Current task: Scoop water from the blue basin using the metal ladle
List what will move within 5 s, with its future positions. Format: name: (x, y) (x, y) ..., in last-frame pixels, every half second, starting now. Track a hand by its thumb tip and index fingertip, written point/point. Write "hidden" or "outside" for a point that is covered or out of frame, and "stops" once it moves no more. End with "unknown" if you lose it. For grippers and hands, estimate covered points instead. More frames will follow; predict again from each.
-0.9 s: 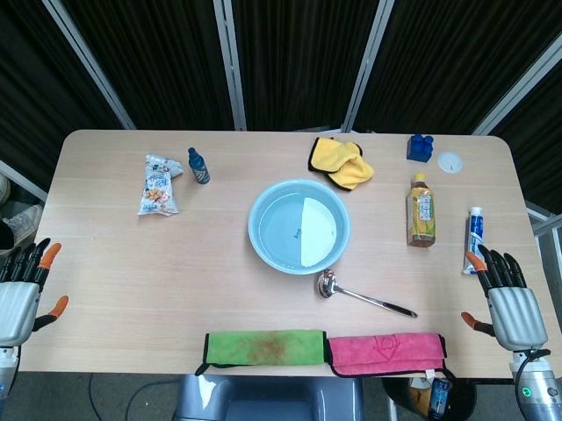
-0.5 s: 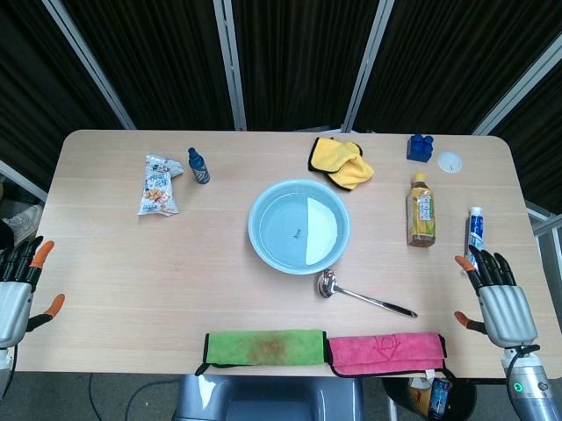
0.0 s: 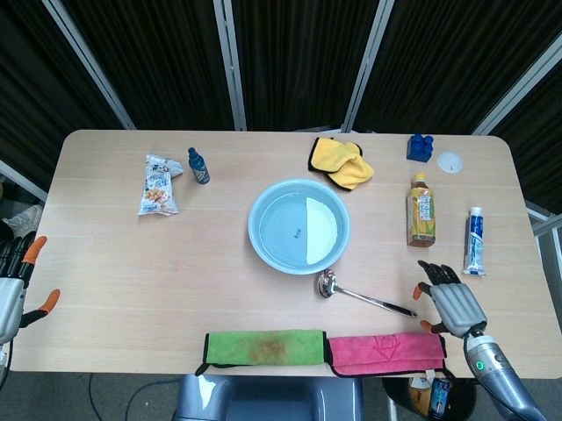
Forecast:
metal ladle: (362, 296) (362, 296) (362, 296) (362, 296) (362, 296) (362, 296) (361, 295) (358, 302) (359, 305) (366, 299) (371, 286)
right robot hand: (421, 323)/(415, 297) (395, 318)/(391, 303) (384, 311)/(381, 295) (386, 310)/(382, 295) (380, 310)/(378, 295) (378, 308)/(375, 294) (376, 305)/(374, 296) (376, 304)/(374, 296) (381, 306)/(380, 298) (389, 302)/(388, 294) (395, 291)/(394, 283)

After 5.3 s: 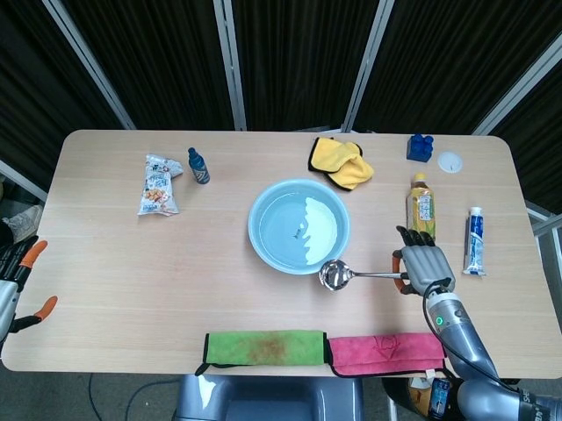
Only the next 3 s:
metal ladle: (371, 275) (364, 257) (342, 248) (324, 246) (317, 248) (326, 235) (337, 225)
left robot hand: (55, 297)/(46, 242) (50, 293)/(39, 238) (43, 289)/(28, 234) (37, 286)/(20, 230) (36, 285)/(19, 229) (40, 289)/(24, 233) (41, 289)/(26, 233)
right robot hand: (397, 280)/(396, 272) (386, 260)/(385, 253) (361, 251)/(360, 244) (342, 250)/(340, 243) (332, 252)/(331, 245) (339, 238)/(337, 231) (351, 229)/(350, 222)

